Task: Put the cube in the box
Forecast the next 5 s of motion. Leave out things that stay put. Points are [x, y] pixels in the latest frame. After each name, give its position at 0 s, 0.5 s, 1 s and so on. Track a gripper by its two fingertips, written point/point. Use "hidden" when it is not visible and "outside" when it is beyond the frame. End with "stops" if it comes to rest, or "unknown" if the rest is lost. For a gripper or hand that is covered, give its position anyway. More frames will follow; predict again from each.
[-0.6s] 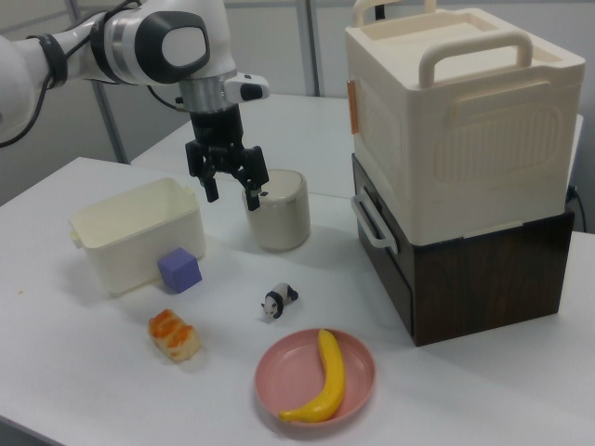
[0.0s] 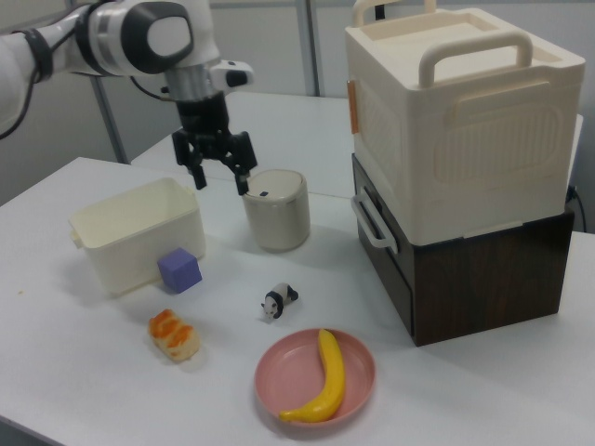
gripper: [243, 192]/[204, 188] [230, 190]/[191, 186] [231, 191]/[192, 188] [238, 190]/[199, 185] [239, 188]/[197, 185] [235, 185]/[188, 186] [209, 196]/[160, 202] [203, 223]/[161, 238] [211, 243]/[175, 260] [204, 249]/[170, 267] [198, 257]/[165, 275]

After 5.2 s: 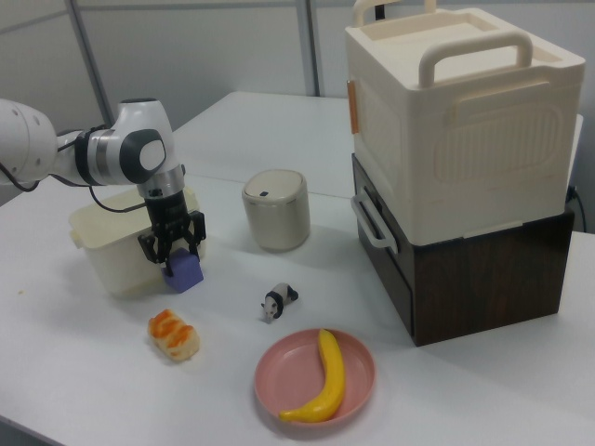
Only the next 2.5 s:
purple cube: [182, 270] [192, 237] hidden hidden hidden hidden
gripper: [195, 262]/[171, 275] [213, 236]/[186, 248] [182, 193]/[154, 206] [154, 191]/[120, 207] [150, 171]/[111, 189] [174, 177]/[126, 183]

